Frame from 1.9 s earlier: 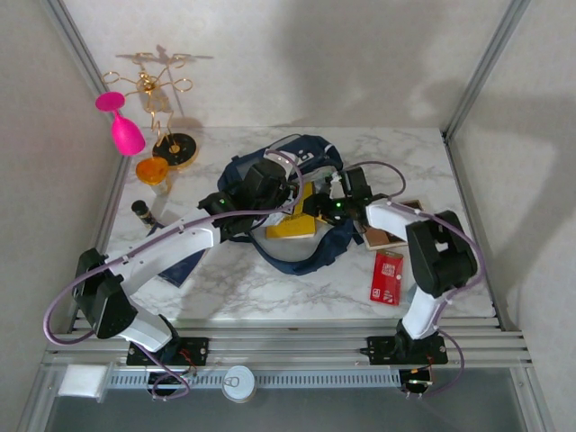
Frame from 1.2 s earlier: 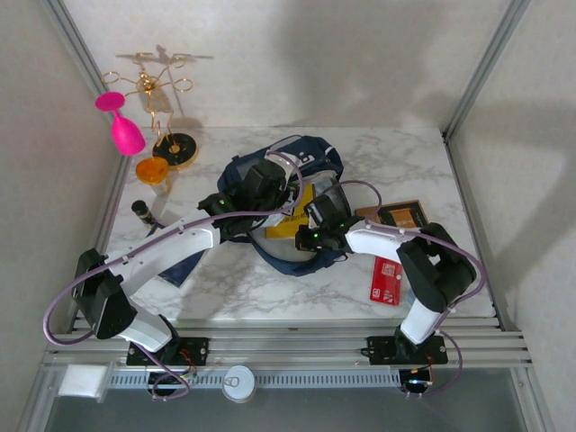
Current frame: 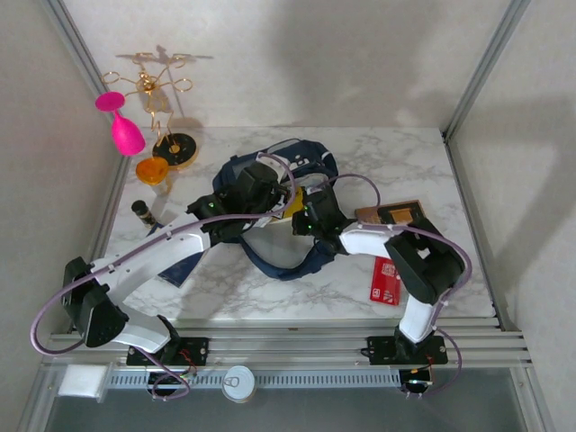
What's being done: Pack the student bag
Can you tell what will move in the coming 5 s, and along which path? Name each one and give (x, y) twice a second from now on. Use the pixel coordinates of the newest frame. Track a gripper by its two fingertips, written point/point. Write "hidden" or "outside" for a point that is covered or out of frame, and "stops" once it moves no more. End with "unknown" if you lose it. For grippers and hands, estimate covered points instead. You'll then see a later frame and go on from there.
brown book: (392, 224) (392, 224) (392, 224) (392, 224) (391, 220) (390, 214) (396, 210) (378, 195) (320, 196) (292, 210) (292, 214)
robot's left gripper: (281, 187)/(281, 187) (265, 214)/(265, 214) (294, 232)/(308, 236) (325, 233)/(340, 237) (328, 232)/(343, 236) (329, 232)/(345, 235) (328, 231)/(343, 234) (290, 203)/(307, 201) (232, 202)/(248, 192) (234, 224)/(249, 213) (260, 228)/(273, 221)
robot's right gripper: (295, 219)/(298, 219) (325, 219)/(336, 222) (385, 221)/(404, 243) (391, 228)/(401, 249) (390, 229)/(396, 242) (395, 226)/(396, 230) (399, 212)/(400, 212) (395, 172)/(395, 173) (311, 176)/(311, 177) (296, 198)/(305, 203) (303, 212)/(321, 221)

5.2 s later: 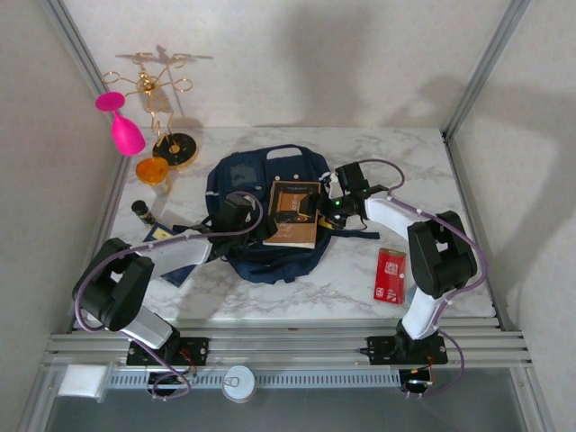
brown book: (292, 214) (290, 213) (288, 211) (320, 193) (353, 198) (358, 203) (358, 208) (358, 215) (335, 222) (295, 222) (285, 217)
robot's left gripper: (262, 232)/(274, 227) (261, 233)/(272, 229) (262, 234)/(273, 230) (265, 225)/(280, 224) (280, 245)/(295, 252) (280, 246)/(296, 255) (285, 249)/(290, 251) (294, 226)/(294, 226) (292, 189)/(292, 189) (288, 183)/(288, 183) (284, 186)/(284, 186)
robot's right gripper: (300, 213)/(318, 222) (293, 205)/(308, 213) (294, 214)/(302, 218) (322, 203)/(324, 204) (367, 203)/(368, 205) (366, 208)/(368, 209) (366, 209)/(367, 211) (373, 216)/(375, 218) (339, 233)/(341, 234) (298, 228)/(300, 229) (300, 221)/(312, 226)

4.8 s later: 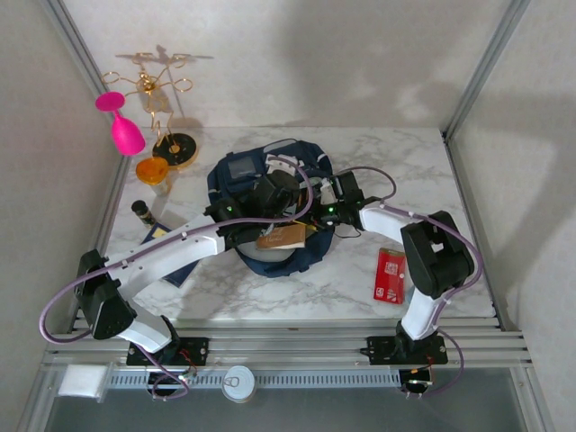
brown book: (286, 216) (284, 218) (283, 212) (279, 197) (279, 195) hidden hidden hidden hidden hidden hidden
robot's left gripper: (285, 183)/(285, 183) (284, 188)/(284, 188) (286, 189)/(286, 189) (285, 188)/(285, 188) (287, 188)/(287, 188) (286, 194)/(292, 195) (199, 215)/(217, 205) (155, 259)/(171, 239) (157, 272)/(168, 255) stops
robot's right gripper: (294, 219)/(301, 224) (301, 238)/(311, 240) (300, 238)/(301, 239) (303, 227)/(306, 227) (294, 215)/(294, 215) (312, 219)/(317, 219) (288, 222)/(301, 221) (218, 237)/(233, 234) (200, 243)/(215, 239) (193, 246)/(205, 242) (196, 249)/(202, 247)

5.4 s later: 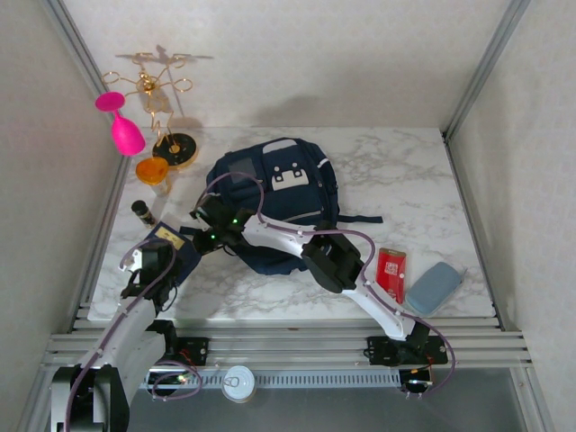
dark blue book with yellow label: (168, 254) (168, 253) (173, 251) (196, 232) (232, 192) (279, 206) (273, 221) (271, 222) (268, 221) (278, 215) (295, 206)
robot's left gripper: (160, 275)/(169, 260) (160, 274)/(168, 260) (159, 275)/(169, 259) (152, 253)/(165, 230) (158, 222)/(173, 200) (224, 227)/(241, 212) (248, 234)/(265, 225) (250, 236)/(265, 229) (254, 237)/(267, 230) (259, 238)/(271, 232) (263, 230)/(280, 226)
robot's right gripper: (197, 248)/(199, 247) (194, 250)/(198, 248) (195, 252)/(196, 252) (193, 238)/(193, 237) (246, 184)/(247, 184) (285, 220)/(286, 220) (295, 225)/(313, 230) (284, 234)/(302, 239) (278, 232)/(294, 236) (284, 233)/(294, 236) (310, 220)/(311, 221)

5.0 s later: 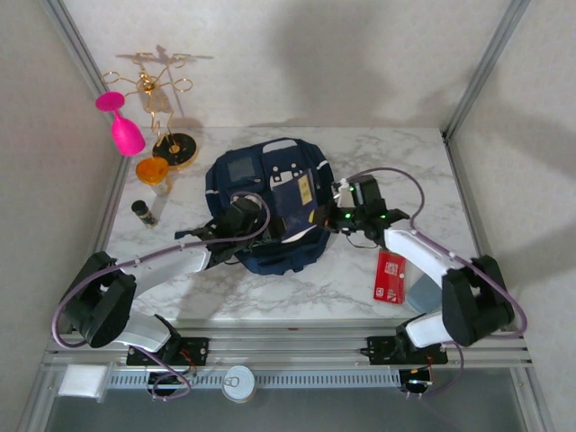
navy backpack: (270, 204) (270, 204) (270, 204) (273, 206) (275, 207) (278, 209) (280, 207) (282, 205) (285, 201) (288, 195) (288, 195)
dark blue book with yellow label: (295, 206) (379, 184) (377, 198) (349, 202) (321, 206) (292, 210) hidden hidden hidden hidden hidden
robot's left gripper: (263, 230)/(281, 225) (296, 234)/(318, 242) (300, 240)/(307, 244) (307, 219)/(308, 220) (304, 184)/(305, 184) (296, 177)/(297, 178) (295, 180)/(296, 181) (302, 179)/(303, 179) (333, 180)/(347, 178) (237, 205)/(256, 195) (225, 236)/(238, 221)
robot's right gripper: (311, 219)/(312, 220) (382, 198)/(382, 199) (383, 213)/(384, 214) (377, 218)/(378, 219) (320, 235)/(321, 236) (298, 209)/(307, 215) (299, 234)/(301, 235) (313, 212)/(318, 215) (366, 202)/(376, 208) (306, 235)/(321, 237) (306, 244)/(320, 248)

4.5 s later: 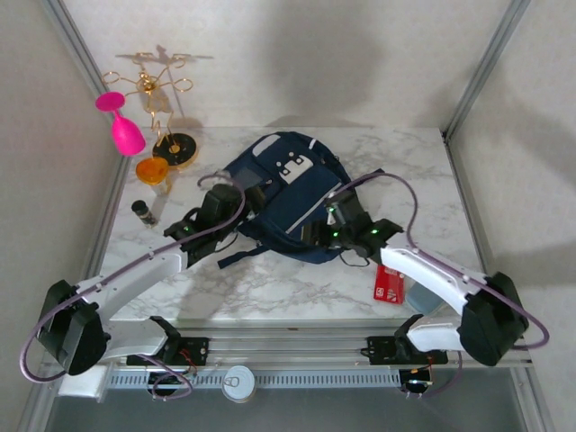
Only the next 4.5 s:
navy backpack: (288, 195) (288, 195) (288, 193) (289, 191) (297, 188) stops
robot's left gripper: (239, 203)/(257, 194) (225, 236)/(238, 221) (240, 233)/(246, 223) (253, 221)/(253, 221) (264, 222)/(264, 222) stops
robot's right gripper: (307, 234)/(322, 236) (306, 244)/(320, 248) (309, 241)/(322, 245) (315, 229)/(335, 233) (282, 243)/(301, 243) (283, 243)/(294, 245) (289, 238)/(294, 240) (299, 243)/(308, 244) (296, 249)/(307, 248) (301, 242)/(305, 242)

